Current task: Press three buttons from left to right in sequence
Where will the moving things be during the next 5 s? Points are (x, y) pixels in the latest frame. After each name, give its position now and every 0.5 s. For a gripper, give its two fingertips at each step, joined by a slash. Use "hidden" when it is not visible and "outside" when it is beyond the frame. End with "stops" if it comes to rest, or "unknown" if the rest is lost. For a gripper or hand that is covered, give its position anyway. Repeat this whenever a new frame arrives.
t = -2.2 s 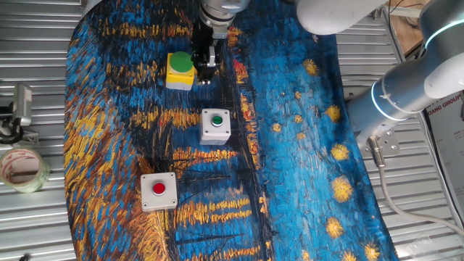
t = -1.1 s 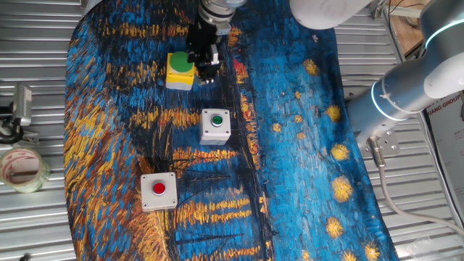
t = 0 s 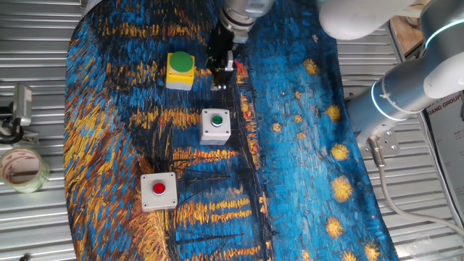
gripper: (213, 87)/(209, 68) (215, 93)/(211, 74) (214, 100)/(211, 80) (215, 103)/(212, 83) (215, 106)/(213, 86) (213, 108)/(212, 87) (211, 111)/(210, 90) stops

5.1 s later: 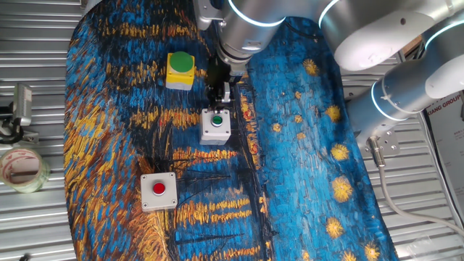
gripper: (211, 110)/(208, 93) (211, 109)/(207, 95) (211, 109)/(208, 95) (210, 109)/(209, 96) (219, 112)/(218, 99) (218, 115)/(217, 101) (218, 115)/(216, 102) stops

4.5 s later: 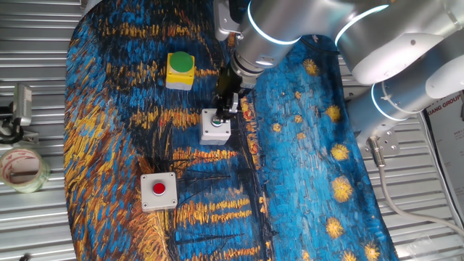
gripper: (216, 117)/(215, 104) (216, 118)/(215, 104) (215, 118)/(214, 105) (216, 118)/(215, 104) (216, 117)/(215, 103) (218, 115)/(217, 101) (220, 115)/(218, 100) (215, 113)/(213, 99) (203, 116)/(201, 101) (191, 118)/(190, 103) (182, 132)/(181, 116)

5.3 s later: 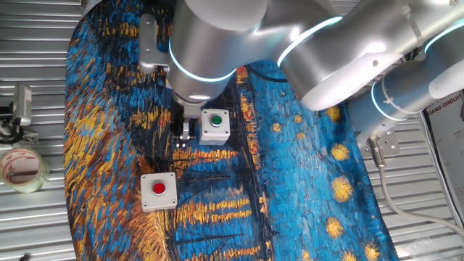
gripper: (177, 137)/(177, 121) (176, 148)/(175, 131) (169, 156)/(169, 139) (165, 163)/(165, 145) (165, 170)/(166, 153) stops

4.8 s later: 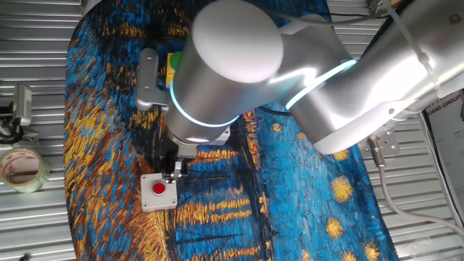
gripper: (167, 171)/(168, 154) (168, 171)/(167, 154) (166, 171)/(165, 154) (166, 171)/(166, 154) (162, 176)/(161, 159) (160, 178)/(159, 160) (158, 180)/(158, 163) (158, 181)/(157, 164) (156, 183)/(156, 165) stops

